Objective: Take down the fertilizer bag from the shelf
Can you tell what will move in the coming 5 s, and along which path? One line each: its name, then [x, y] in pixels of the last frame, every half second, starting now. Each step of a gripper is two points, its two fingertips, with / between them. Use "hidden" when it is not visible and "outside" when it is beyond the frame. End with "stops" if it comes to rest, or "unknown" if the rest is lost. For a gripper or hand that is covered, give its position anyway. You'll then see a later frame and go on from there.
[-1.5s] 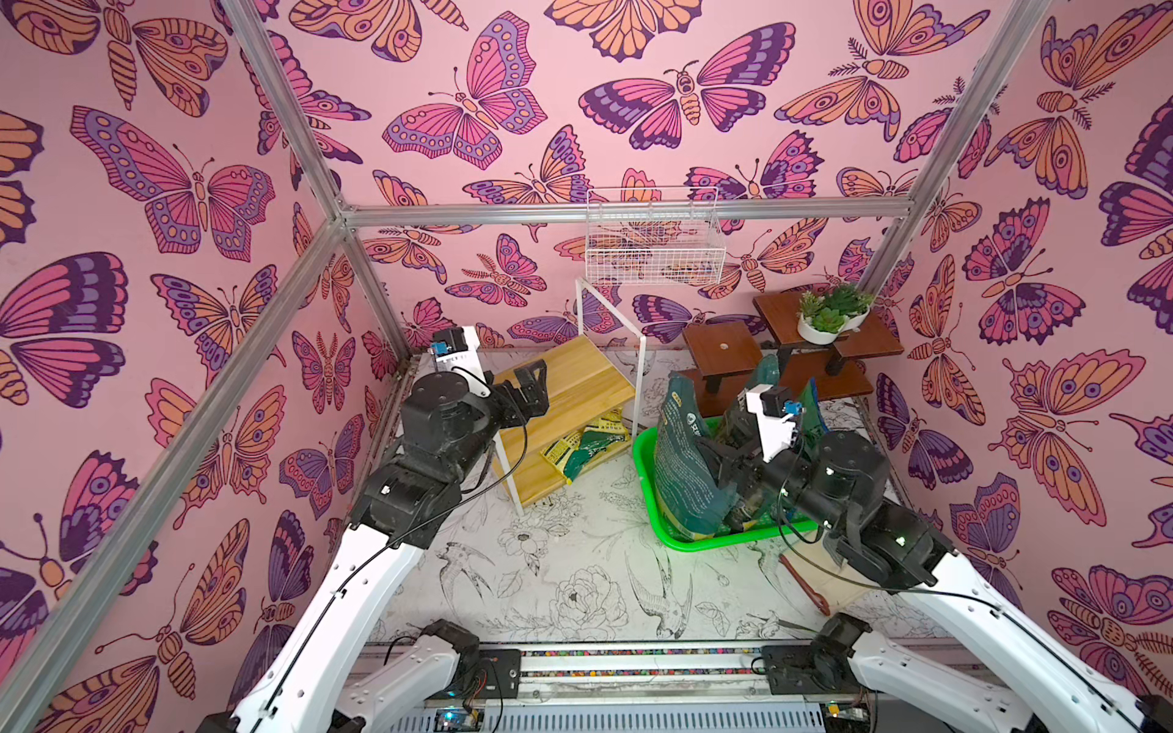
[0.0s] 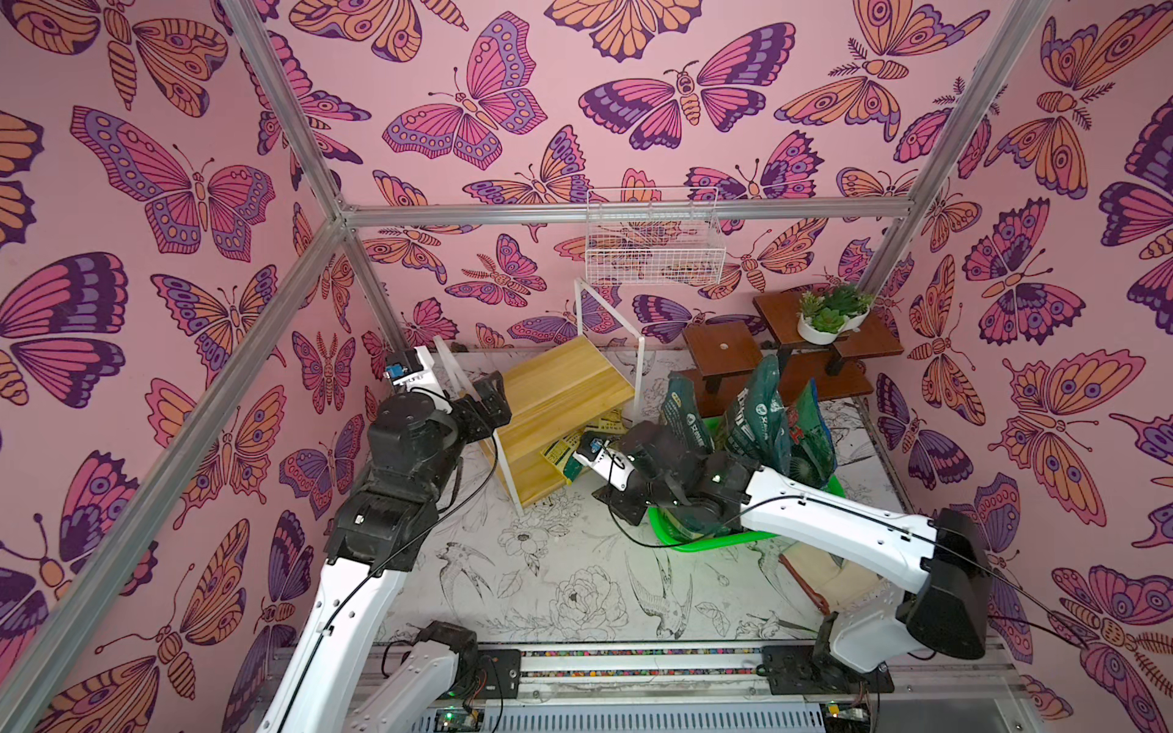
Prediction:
robot's right gripper: [595, 497]/[606, 478] [595, 490]/[601, 472] [598, 465]/[600, 445] [604, 454]/[605, 433] [600, 448]/[601, 426] [600, 445]/[601, 422] [606, 438]/[606, 426] [604, 431]/[604, 429] [606, 438]/[607, 437] [604, 439]/[604, 437] [593, 426]/[593, 425]

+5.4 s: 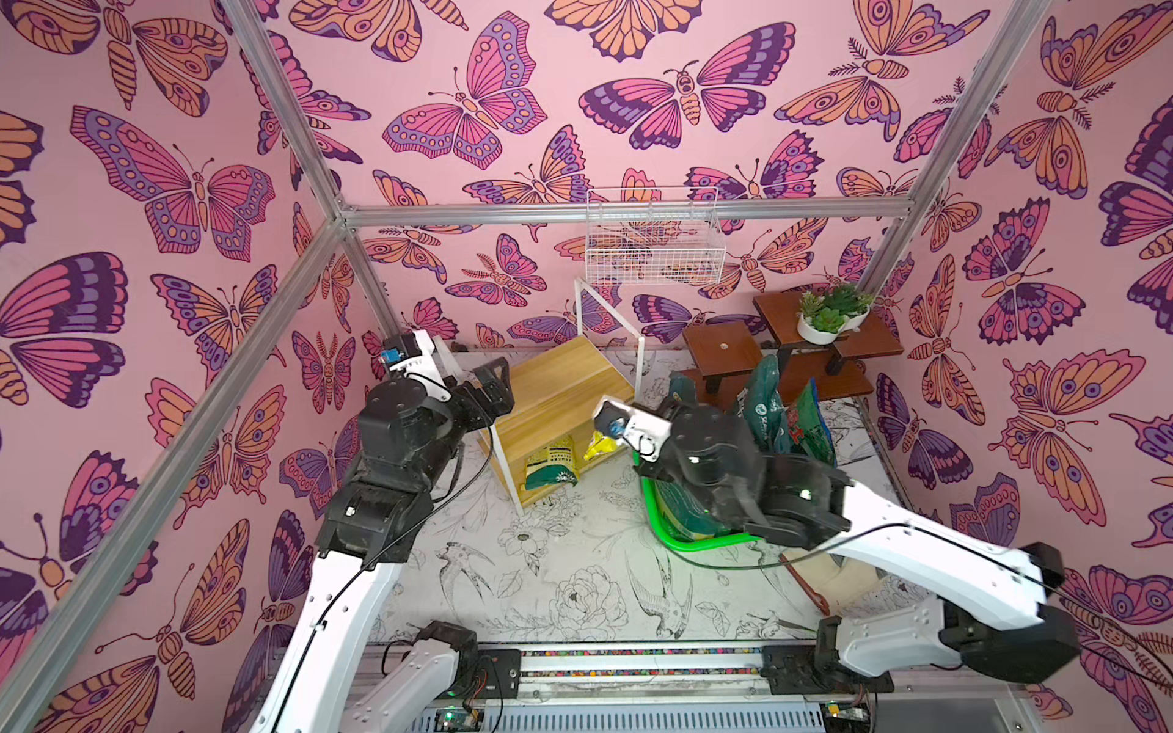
yellow and green fertilizer bag: [610, 442] [718, 399] [763, 401] [798, 399] [842, 414] [857, 455] [861, 472] [837, 478] [822, 487] [815, 493] [813, 496]
robot's left gripper: [455, 379]/[505, 361] [503, 365]/[555, 357] [540, 369]/[594, 369] [533, 374]/[587, 373] [535, 377]/[589, 376] [535, 380]/[589, 379] [531, 378]/[587, 379] [524, 385]/[580, 385] stops
robot's right gripper: [635, 408]/[636, 406] [750, 375]/[752, 374] [810, 383]/[812, 382] [834, 384]/[837, 383] [888, 398]/[890, 398] [896, 449]/[898, 449] [885, 462]/[886, 463] [835, 463]/[836, 463] [812, 460]/[813, 461] [824, 486]/[825, 486] [821, 492]/[822, 493]

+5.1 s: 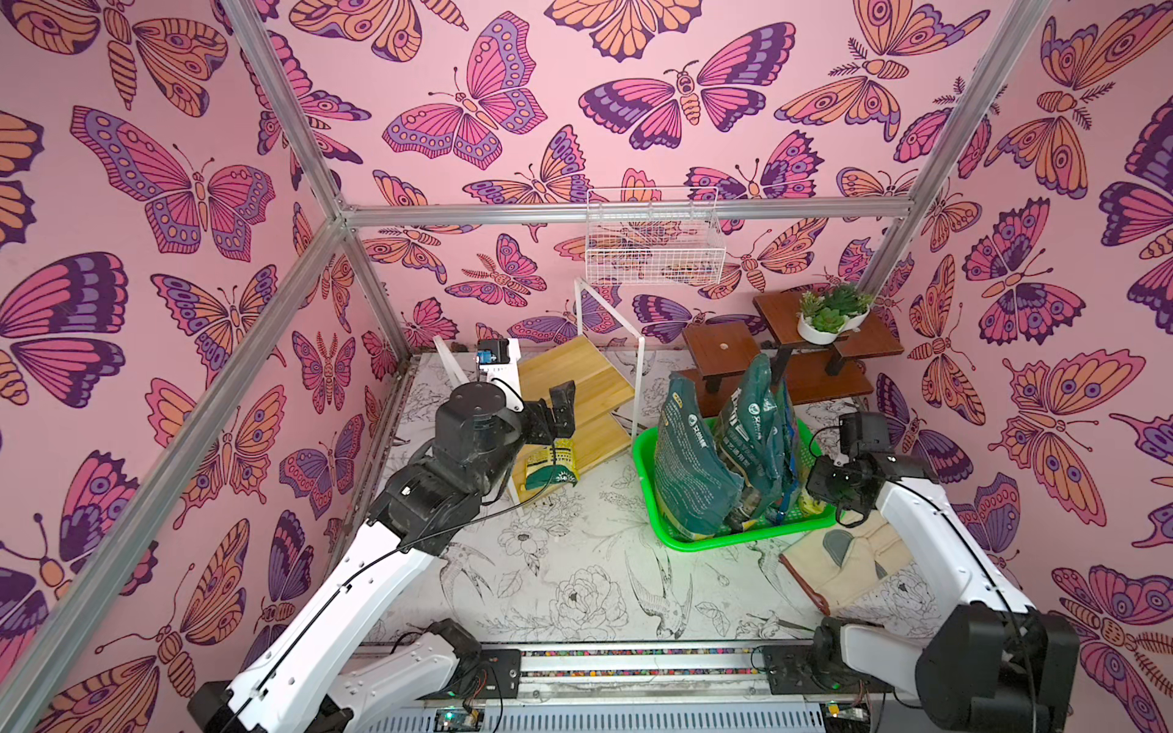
robot's left gripper: [517, 384]/[573, 385] [515, 384]/[572, 384] [511, 383]/[568, 382] [471, 386]/[527, 375] [454, 390]/[509, 376] [449, 397]/[504, 384] [449, 399]/[504, 386] [448, 400]/[504, 387] [448, 400]/[504, 388] [446, 401]/[502, 388] [432, 402]/[489, 387]
robot's right gripper: [820, 489]/[827, 493] [837, 428]/[859, 437] [721, 404]/[746, 396] [620, 454]/[635, 436] [570, 494]/[582, 480] [577, 507]/[586, 495] [568, 499]/[578, 483] [564, 485]/[568, 478] [569, 490]/[569, 489] [559, 498]/[567, 483] [560, 503]/[569, 483]

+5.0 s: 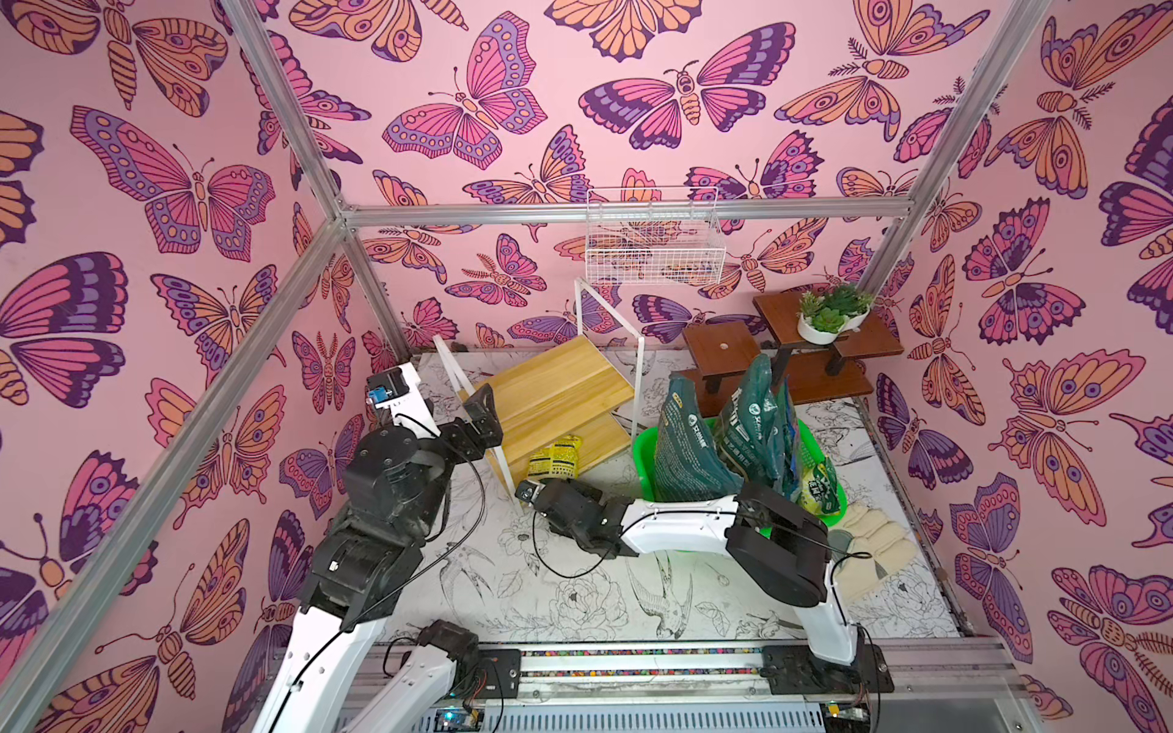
yellow and green fertilizer bag: [554, 465] [560, 465] [573, 482] [590, 478] [676, 434] [816, 409] [869, 445] [825, 475] [803, 498] [783, 509] [774, 512]
robot's left gripper: [432, 402]/[489, 387] [432, 402]/[489, 387] [435, 401]/[492, 386] [448, 400]/[504, 388] [479, 393]/[532, 388] [528, 395]/[579, 399] [535, 395]/[586, 399] [538, 389]/[589, 394] [533, 390]/[584, 394] stops
robot's right gripper: [560, 503]/[569, 483] [564, 490]/[565, 488] [567, 475]/[568, 473] [589, 457]/[591, 455] [687, 402]/[690, 400] [864, 385]/[868, 385] [916, 421]/[921, 421] [861, 454]/[864, 454] [831, 483]/[834, 484] [800, 483]/[803, 484] [791, 502]/[793, 503]

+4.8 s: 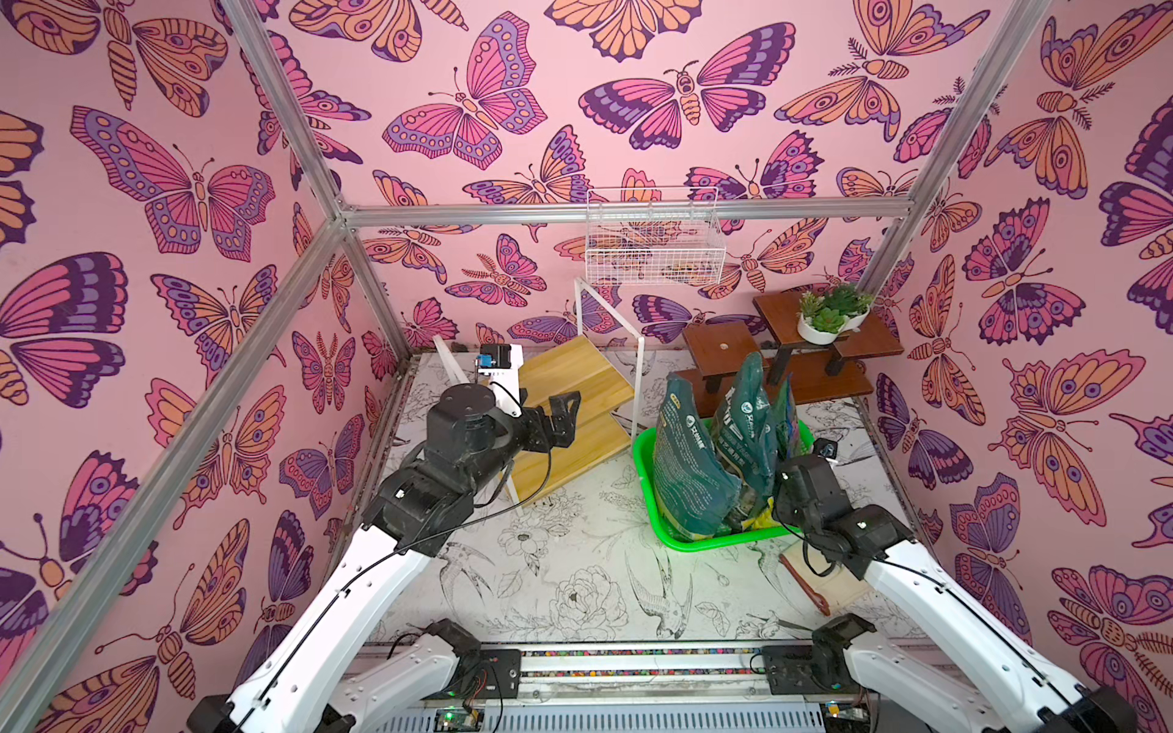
robot's left gripper: [526, 392]/[579, 395] [525, 392]/[577, 395] [518, 390]/[572, 392] [450, 363]/[513, 356] [348, 402]/[407, 370] [378, 487]/[421, 452] [418, 475]/[461, 453] [445, 469]/[490, 459] stops
robot's right gripper: [795, 497]/[797, 497] [786, 503]/[789, 504] [781, 465]/[808, 474] [812, 416]/[850, 429] [844, 426]/[883, 445] [835, 449]/[873, 469] [805, 435]/[846, 447] stops

